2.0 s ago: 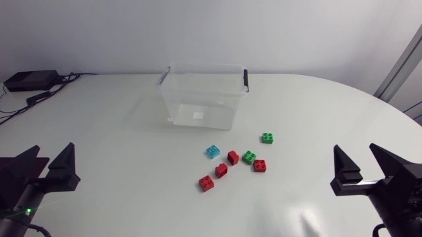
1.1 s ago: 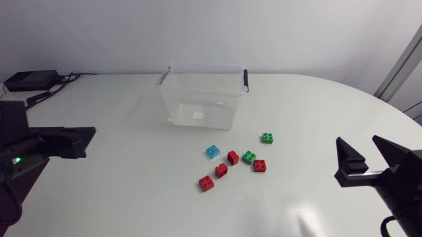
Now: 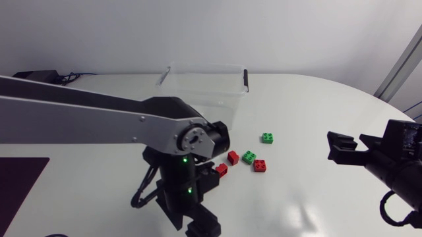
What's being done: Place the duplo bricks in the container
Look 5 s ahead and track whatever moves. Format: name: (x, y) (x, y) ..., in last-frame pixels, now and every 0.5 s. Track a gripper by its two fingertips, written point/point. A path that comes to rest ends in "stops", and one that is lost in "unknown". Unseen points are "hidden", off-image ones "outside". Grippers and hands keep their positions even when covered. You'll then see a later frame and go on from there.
green duplo brick: (267, 138) (267, 138) (267, 138) (267, 138) (267, 138) (270, 133) (273, 127) (276, 121) (253, 95) (231, 78) (217, 99)
robot's left gripper: (175, 232)/outside outside outside (191, 196)/(201, 204) (191, 84)/(201, 86) (190, 68)/(199, 70) (191, 67)/(199, 68) (184, 66)/(205, 69) (167, 86)/(193, 94) (169, 143)/(190, 158) (187, 170)/(203, 191)
robot's right gripper: (326, 134)/(360, 138) (326, 134)/(360, 138) (327, 133)/(362, 136) (298, 135)/(327, 139) (264, 139)/(288, 141) (258, 138)/(279, 138) (260, 139)/(275, 139) (271, 122)/(280, 121) (258, 76)/(268, 76) (225, 75)/(235, 74) (235, 76)/(262, 73)

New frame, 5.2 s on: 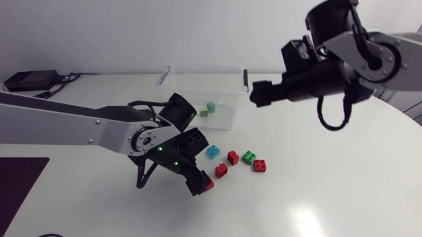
red duplo brick: (206, 184) (206, 184) (206, 184) (201, 181) (194, 117) hidden hidden (197, 115) stops
red duplo brick: (260, 166) (260, 166) (260, 166) hidden (260, 166) (267, 159) (266, 125) (252, 88) (231, 89) (220, 113) (220, 113)
robot's left gripper: (193, 169)/(207, 191) (200, 178)/(210, 199) (205, 185)/(210, 195) (200, 182)/(204, 190) (189, 118)/(196, 125) (188, 63)/(197, 66) (188, 82)/(200, 87) (174, 49)/(197, 56) (167, 88)/(190, 99) (188, 135)/(205, 152) (211, 162)/(225, 180)
robot's right gripper: (250, 101)/(277, 97) (263, 155)/(288, 147) (258, 167)/(283, 159) (254, 172)/(278, 165) (251, 168)/(270, 162) (260, 164)/(269, 161) (262, 127)/(272, 125) (243, 80)/(254, 78) (223, 73)/(233, 71) (221, 75)/(245, 71) (255, 114)/(281, 109)

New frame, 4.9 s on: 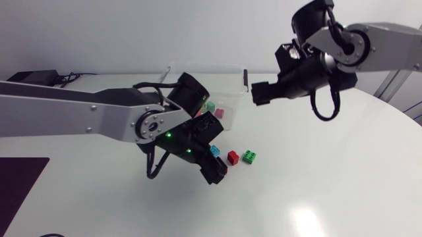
red duplo brick: (221, 170) hidden (221, 170) hidden (223, 142) (204, 78) (197, 88) (191, 97) (186, 105) (186, 105) hidden
green duplo brick: (249, 157) (249, 157) (249, 157) (249, 157) (249, 157) hidden hidden hidden hidden (220, 97) hidden
robot's left gripper: (210, 160)/(224, 179) (213, 166)/(226, 182) (213, 168)/(224, 182) (215, 176)/(219, 181) (213, 147)/(218, 152) (198, 87)/(204, 90) (191, 73)/(200, 75) (173, 61)/(194, 67) (168, 92)/(190, 102) (184, 129)/(202, 144) (199, 142)/(215, 156)
robot's right gripper: (253, 101)/(280, 96) (260, 136)/(285, 131) (256, 149)/(278, 140) (248, 162)/(266, 149) (245, 168)/(261, 155) (244, 162)/(252, 155) (255, 144)/(262, 139) (248, 90)/(257, 86) (226, 81)/(235, 77) (216, 85)/(234, 79) (240, 94)/(266, 87)

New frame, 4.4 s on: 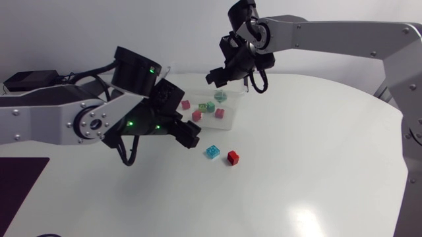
green duplo brick: (220, 97) hidden hidden hidden hidden (218, 121) stops
translucent blue duplo brick: (213, 152) (212, 152) (211, 153) (210, 153) hidden hidden (194, 88) (192, 65) (192, 83) (188, 107) (184, 110)
red duplo brick: (233, 158) (233, 158) (233, 158) (233, 158) (233, 158) (233, 158) hidden hidden (244, 124) (240, 83) (229, 77)
robot's left gripper: (181, 122)/(201, 136) (198, 140)/(215, 155) (206, 148)/(219, 161) (205, 149)/(216, 159) (208, 152)/(214, 157) (202, 140)/(208, 146) (185, 92)/(193, 97) (184, 73)/(193, 76) (186, 81)/(194, 84) (176, 73)/(196, 78) (136, 46)/(168, 52)
robot's right gripper: (216, 85)/(231, 80) (236, 86)/(261, 79) (250, 136)/(274, 126) (254, 157)/(279, 146) (245, 167)/(267, 155) (231, 167)/(251, 154) (228, 160)/(238, 153) (236, 158)/(242, 154) (243, 129)/(250, 125) (237, 81)/(245, 79) (227, 73)/(234, 72)

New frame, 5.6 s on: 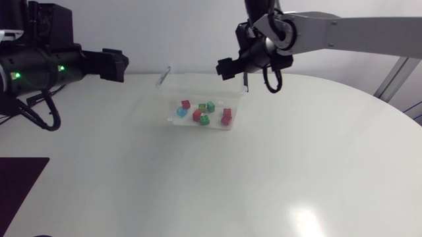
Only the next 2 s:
robot's left gripper: (96, 62)/(132, 67) (58, 67)/(99, 72) (24, 93)/(70, 97) (8, 112)/(57, 117) (19, 127)/(66, 131)
robot's right gripper: (225, 74)/(249, 68) (285, 77)/(317, 72) (328, 105)/(367, 101) (344, 121)/(387, 117) (345, 133)/(388, 131)

